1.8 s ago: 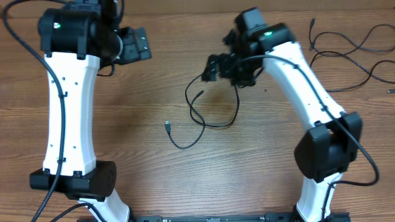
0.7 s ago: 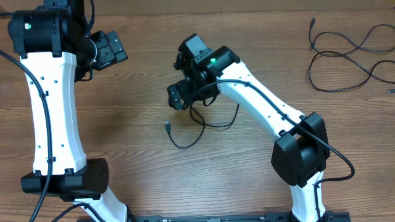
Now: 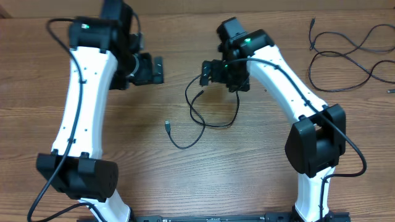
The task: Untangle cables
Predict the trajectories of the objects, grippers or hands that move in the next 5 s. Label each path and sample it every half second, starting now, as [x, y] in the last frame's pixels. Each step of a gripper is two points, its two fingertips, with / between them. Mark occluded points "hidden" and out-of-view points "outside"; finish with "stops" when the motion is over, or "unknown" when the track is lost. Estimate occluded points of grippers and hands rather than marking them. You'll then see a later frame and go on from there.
short black USB cable: [204, 112] [204, 112] [204, 112] [204, 112] [204, 112] [203, 112] [202, 113] [200, 112] [195, 92] [191, 83] [190, 85]
robot's left gripper: [131, 86]/[164, 81] [166, 89]/[193, 87] [174, 97]/[194, 92] [184, 103]/[194, 100] [183, 102]/[190, 100] [183, 100]/[190, 98] [183, 101]/[184, 101] [182, 103]/[182, 103] [184, 69]/[184, 69] [185, 60]/[185, 60] [172, 66]/[178, 64]
robot's right gripper: [203, 86]/[231, 89] [210, 78]/[237, 83] [222, 80]/[249, 86] [234, 77]/[261, 86] [234, 78]/[261, 86] [234, 78]/[261, 86] [234, 78]/[261, 87] [234, 79]/[261, 87] [228, 91]/[255, 98] [210, 91]/[237, 95] [211, 88]/[238, 91]

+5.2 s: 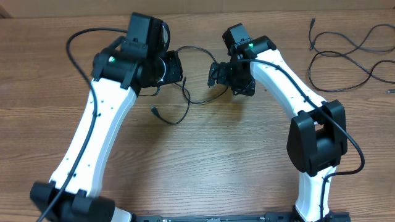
short black USB cable: [190, 85] [190, 85] [189, 85] [188, 86] [203, 86] [213, 85] [218, 88] [223, 91] [226, 92] [229, 93] [230, 93]
robot's left gripper: [169, 73]/[180, 71] [152, 77]/[183, 68] [152, 77]/[183, 68] [151, 77]/[182, 68] [146, 79]/[177, 69] [159, 89]/[188, 78] [161, 84]/[190, 76] [161, 84]/[190, 77] [161, 85]/[189, 77] [145, 90]/[173, 78] [142, 89]/[169, 77]
robot's right gripper: [211, 87]/[238, 93] [208, 95]/[226, 102] [213, 97]/[219, 99] [216, 93]/[216, 93] [215, 64]/[215, 64] [215, 62]/[215, 62] [222, 63]/[224, 64] [252, 72]/[261, 73] [239, 80]/[255, 79] [222, 101]/[244, 90] [220, 111]/[233, 100]

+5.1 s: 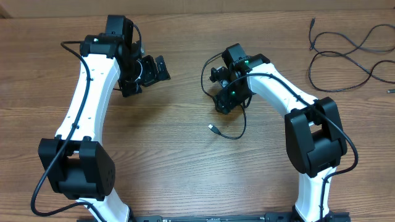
short black USB cable: [230, 93] [230, 93] [230, 93] [229, 94] [229, 94] [231, 93] [233, 90] [226, 89] [217, 88] [211, 88] [211, 88]
robot's left gripper: [142, 90]/[169, 78] [143, 92]/[170, 80] [163, 94]/[192, 91] [154, 93]/[184, 91] [145, 92]/[175, 88] [144, 93]/[175, 89] [144, 93]/[175, 89] [151, 90]/[181, 86] stops
robot's right gripper: [219, 111]/[233, 99] [219, 109]/[231, 97] [219, 108]/[234, 94] [226, 107]/[233, 100] [226, 107]/[228, 105] [229, 108]/[236, 102] [228, 108]/[228, 108] [208, 101]/[208, 101] [192, 94]/[196, 93] [216, 78]/[242, 78] [228, 88]/[243, 85]

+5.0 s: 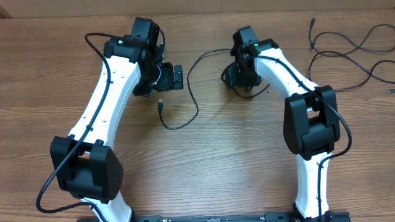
short black USB cable: [211, 88] [212, 90] [213, 92] [223, 96] [236, 100] [234, 101] [226, 103] [230, 107] stops
robot's right gripper: [228, 86]/[243, 84] [235, 90]/[235, 90] [235, 86]/[235, 86] [267, 69]/[267, 69] [304, 67]/[304, 67] [265, 77]/[265, 77] [238, 88]/[240, 88] [217, 86]/[237, 87] [214, 78]/[231, 78] [204, 104]/[215, 103] [208, 111]/[209, 111]

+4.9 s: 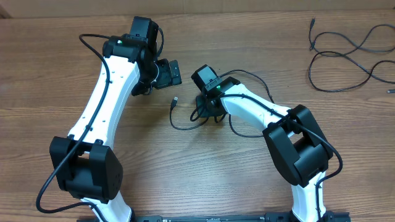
short black USB cable: [230, 107] [231, 107] [244, 102] [251, 100] [264, 105] [291, 110] [298, 108] [288, 106] [291, 113] [294, 121] [297, 128]
robot's right gripper: [207, 111]/[209, 111] [212, 109]/[212, 109] [230, 97]/[230, 97] [237, 92]/[237, 92] [255, 100]/[255, 100] [293, 94]/[293, 94] [332, 88]/[332, 88] [281, 87]/[281, 87] [257, 113]/[257, 113] [268, 127]/[269, 127] [263, 121]/[284, 124]

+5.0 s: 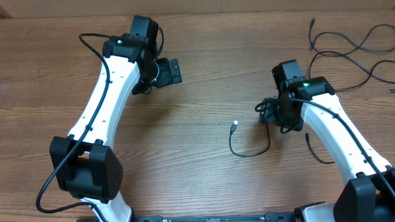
short black USB cable: [297, 128] [297, 128] [297, 128] [297, 128] [297, 128] [297, 128] [297, 128] [299, 127] [305, 120] [309, 116] [318, 112]
robot's right gripper: [263, 121]/[284, 124] [277, 104]/[301, 115] [347, 104]/[365, 131] [353, 96]/[375, 120] [351, 90]/[383, 101] [341, 117]/[365, 120] [346, 122]/[368, 128] [348, 129]/[357, 131] [360, 134]/[360, 134] [363, 124]/[363, 124] [389, 97]/[389, 97]

